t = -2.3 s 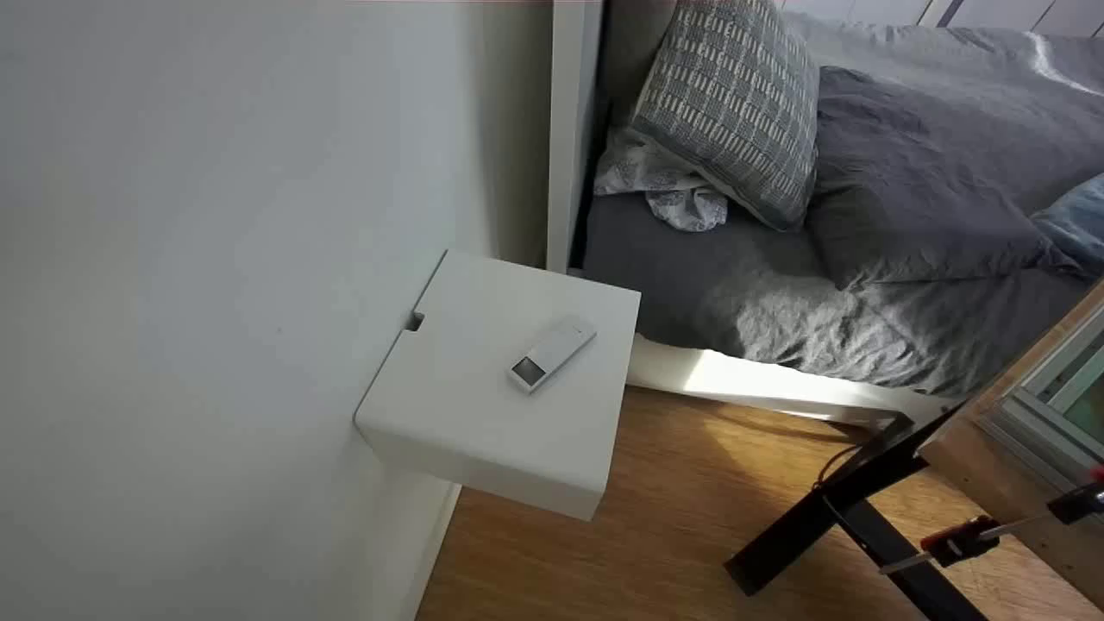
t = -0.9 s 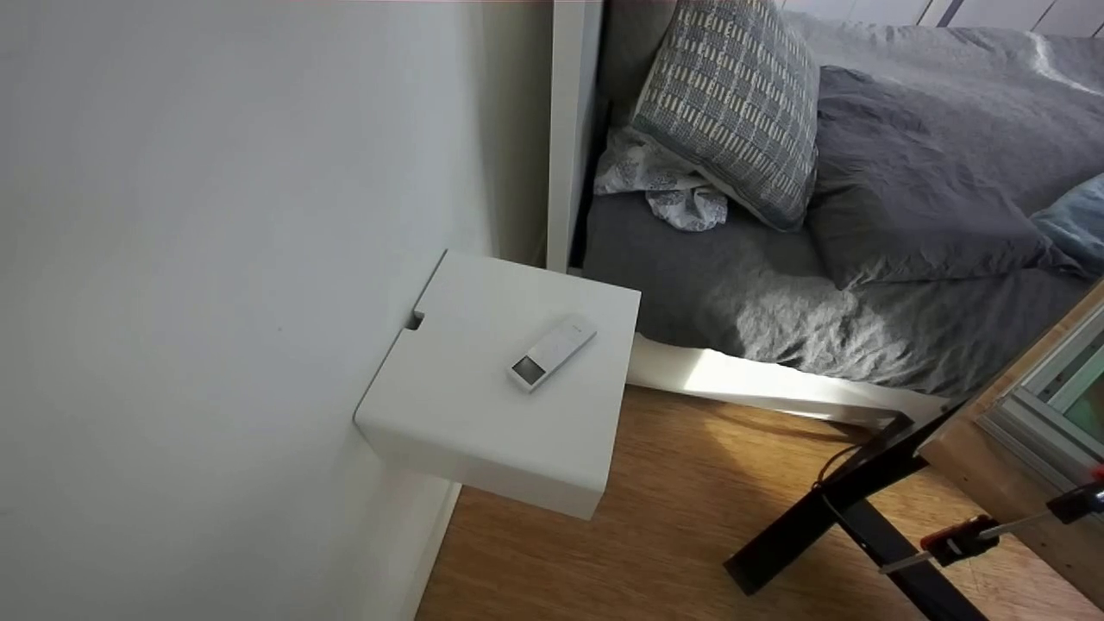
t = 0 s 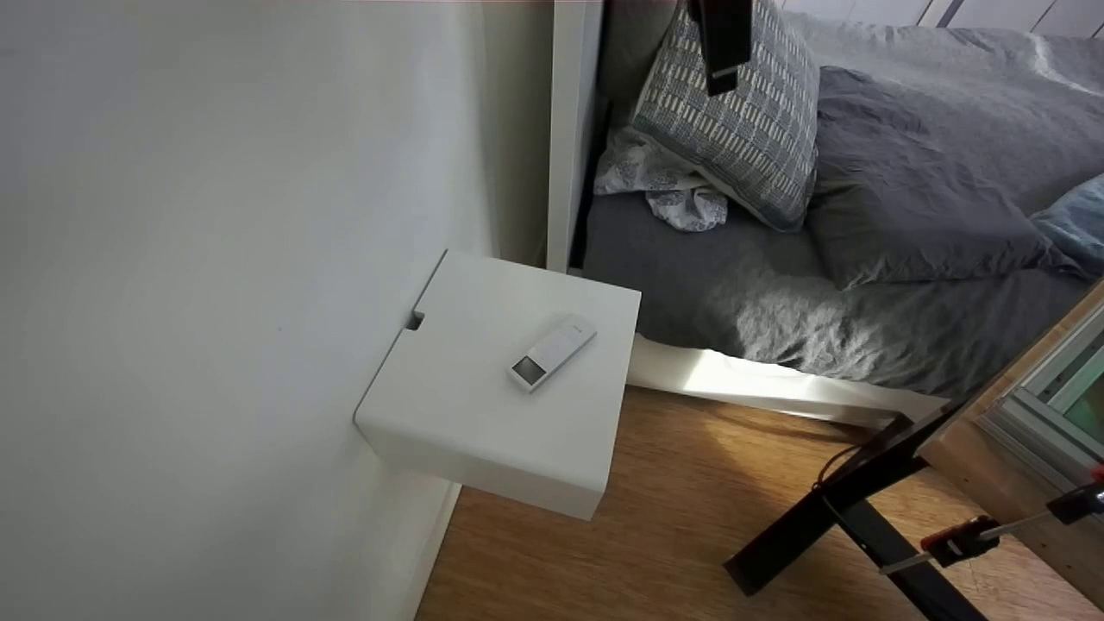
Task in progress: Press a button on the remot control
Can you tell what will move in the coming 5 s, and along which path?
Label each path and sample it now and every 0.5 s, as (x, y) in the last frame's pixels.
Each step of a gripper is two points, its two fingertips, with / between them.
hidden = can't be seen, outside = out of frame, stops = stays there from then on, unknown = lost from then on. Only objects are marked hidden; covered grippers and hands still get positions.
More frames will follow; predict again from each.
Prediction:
gripper: (698, 8)/(715, 82) (685, 7)/(705, 79) (601, 100)/(632, 164) (575, 194)/(612, 257) (569, 218)/(609, 282) (571, 221)/(611, 283) (564, 278)/(589, 313) (555, 312)/(558, 316) (542, 322)/(544, 324) (534, 337)/(536, 339) (535, 345)/(537, 346)

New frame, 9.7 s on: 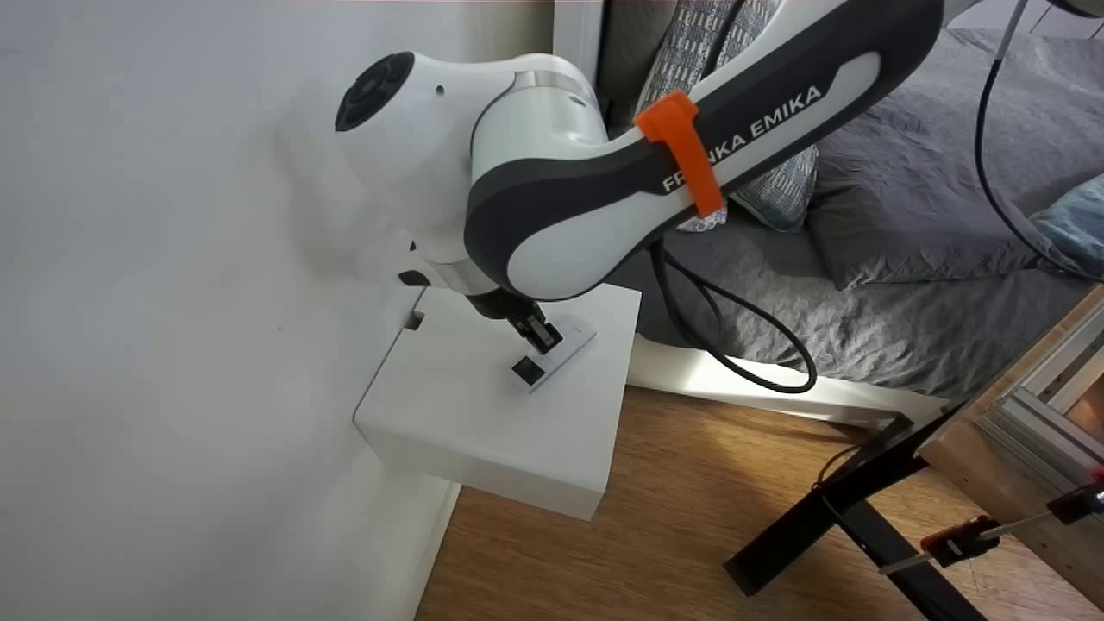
gripper: (544, 344)/(545, 346) (545, 340)/(546, 342) (555, 334)/(557, 336) (561, 334)/(562, 335) (559, 333)/(560, 335) (558, 333)/(559, 334) (558, 333)/(559, 334) (556, 335)/(558, 337) (551, 334)/(552, 335) (537, 319)/(539, 324) (545, 313)/(554, 347)

